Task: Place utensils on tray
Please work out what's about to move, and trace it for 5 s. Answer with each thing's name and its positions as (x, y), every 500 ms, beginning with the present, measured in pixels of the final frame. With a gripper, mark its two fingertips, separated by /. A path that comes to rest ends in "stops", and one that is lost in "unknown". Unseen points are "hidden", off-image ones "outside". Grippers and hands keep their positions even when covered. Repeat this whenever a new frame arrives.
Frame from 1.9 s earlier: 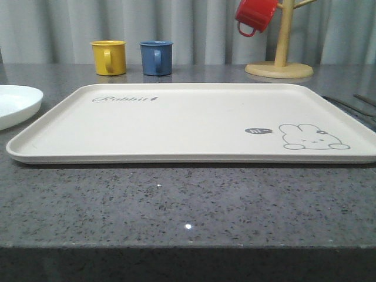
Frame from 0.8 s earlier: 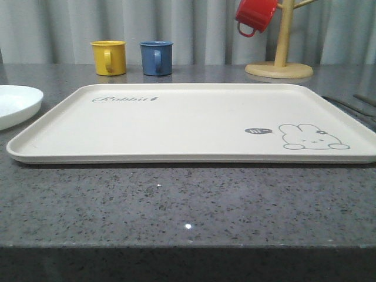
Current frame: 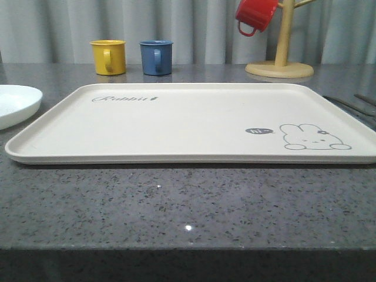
white plate: (13, 106) (13, 106) (13, 106) (13, 106) (13, 106) (12, 104) (11, 78) (30, 20) (99, 78) (125, 104) (125, 112)
left gripper: outside outside outside outside (9, 129)/(0, 113) (4, 128)/(0, 116) (10, 93)/(7, 82) (58, 22)/(48, 13) (135, 82)/(118, 70) (170, 86)/(149, 76) (181, 55)/(157, 51)

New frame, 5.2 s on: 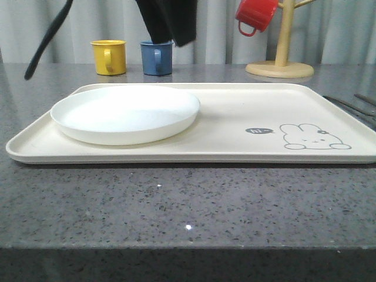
left gripper: (185, 44)/(160, 42) (75, 2)/(66, 0) outside outside outside outside outside outside outside outside outside
right gripper: outside outside outside outside outside outside outside outside outside (369, 100)/(375, 100) (359, 118)/(375, 119)

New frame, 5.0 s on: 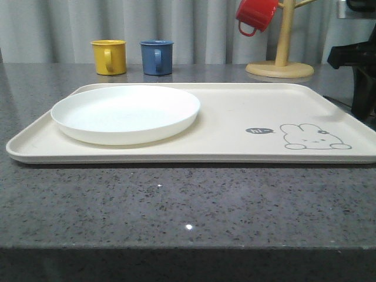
metal fork: (356, 109) (359, 108) (308, 105) (257, 103) (238, 117) (236, 121) stops
metal chopsticks: (368, 100) (368, 100) (368, 100) (368, 100) (368, 100) (368, 100) (368, 100) (368, 100) (368, 100) (370, 89) (373, 78)
right gripper: (358, 118)/(375, 119) (365, 119)/(373, 120) (306, 112)/(315, 112) (247, 105)/(256, 104) (229, 117)/(238, 117) (224, 121)/(239, 119) (248, 89)/(275, 89) (301, 63)/(330, 63) outside outside outside

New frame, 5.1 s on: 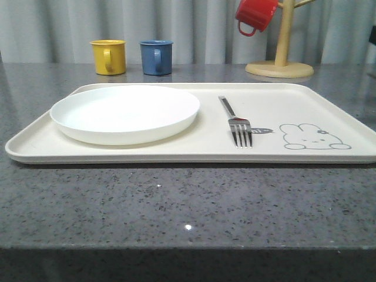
metal chopsticks: (373, 76) (314, 58) (284, 102) (281, 110) (278, 118) (277, 121) stops
right gripper: outside (311, 62)/(322, 63) (280, 106)/(291, 107) (284, 89)/(304, 90) (288, 72)/(316, 73) outside outside outside outside outside outside

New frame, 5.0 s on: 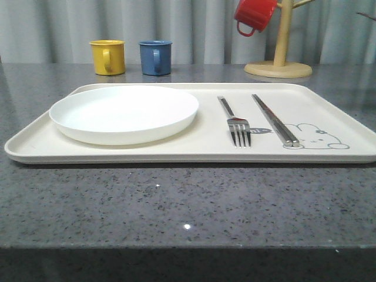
metal spoon: (370, 18) (338, 73) (340, 119) (328, 126) (325, 126) stops
right gripper: outside (313, 64)/(323, 65) (317, 109)/(326, 110) (309, 117)/(318, 118) outside outside outside outside outside outside outside

